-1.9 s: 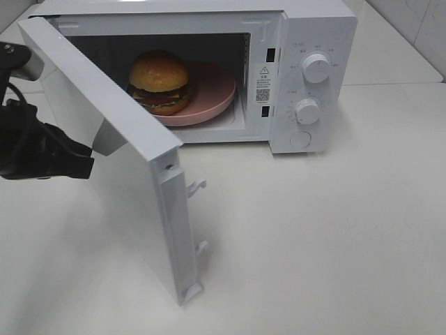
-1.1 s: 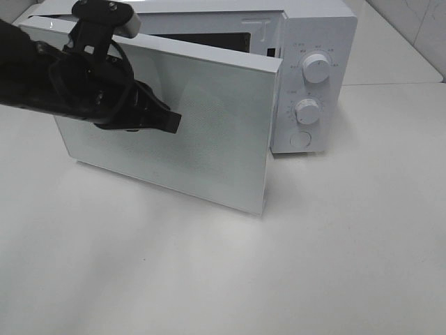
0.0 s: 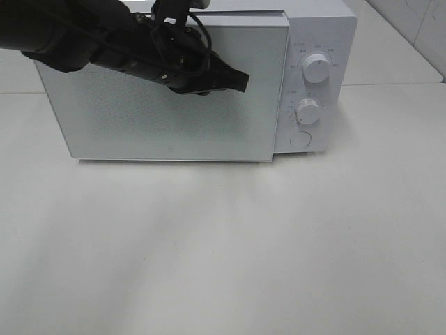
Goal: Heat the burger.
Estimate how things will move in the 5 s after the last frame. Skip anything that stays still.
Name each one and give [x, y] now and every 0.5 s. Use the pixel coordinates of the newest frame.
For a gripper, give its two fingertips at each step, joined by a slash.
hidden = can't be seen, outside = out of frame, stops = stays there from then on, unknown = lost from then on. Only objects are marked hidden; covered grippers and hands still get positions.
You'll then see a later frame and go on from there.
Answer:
left gripper: [203, 93]/[226, 81] [237, 98]/[260, 92] [239, 100]/[262, 93] [241, 100]/[264, 92] [236, 107]/[260, 104] [222, 101]/[241, 93] [159, 99]/[182, 77] outside outside outside outside

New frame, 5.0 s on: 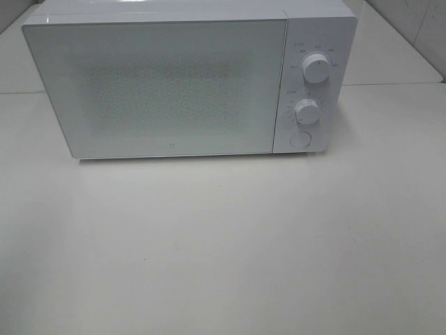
right gripper: outside outside outside outside outside outside [435, 78]/[445, 81] [360, 74]/[400, 70] [329, 100]/[378, 94] [308, 109]/[354, 105] [287, 119]/[331, 117]

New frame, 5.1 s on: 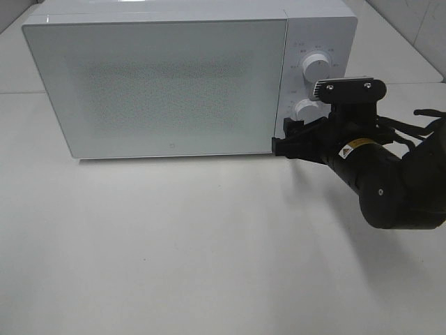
right gripper: [287, 122]/[331, 120] [289, 116]/[332, 116] [286, 112]/[330, 112] [284, 110]/[327, 109] [290, 114]/[324, 112] [295, 112]/[320, 112] [296, 108]/[318, 115] [299, 104]/[313, 120] [303, 99]/[309, 124] [302, 96]/[313, 128] [291, 105]/[307, 138]

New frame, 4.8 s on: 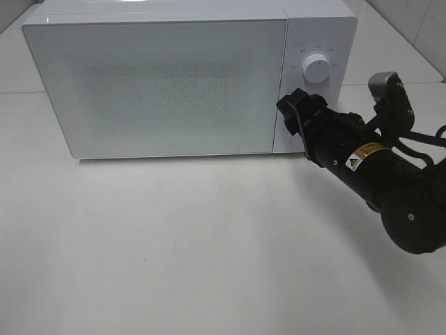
right gripper: [294, 96]/[318, 126] [288, 119]/[292, 156] [305, 144]/[329, 159] [340, 163]/[382, 161] [401, 154]/[445, 150] outside outside outside outside outside outside

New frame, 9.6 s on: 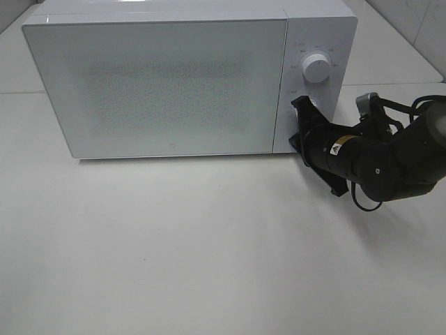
white microwave door: [162, 87] [162, 87] [162, 87] [162, 87] [156, 111] [127, 138] [103, 155] [100, 157] [96, 158] stops
right gripper: [293, 139]/[298, 143] [293, 139]/[298, 143] [293, 139]/[298, 143] [293, 139]/[298, 143] [293, 138]/[298, 143] [292, 135]/[297, 140] [299, 146]/[304, 150] [319, 176]/[325, 180] [339, 207]/[345, 210] [295, 191]/[301, 195] [258, 167]/[264, 171]

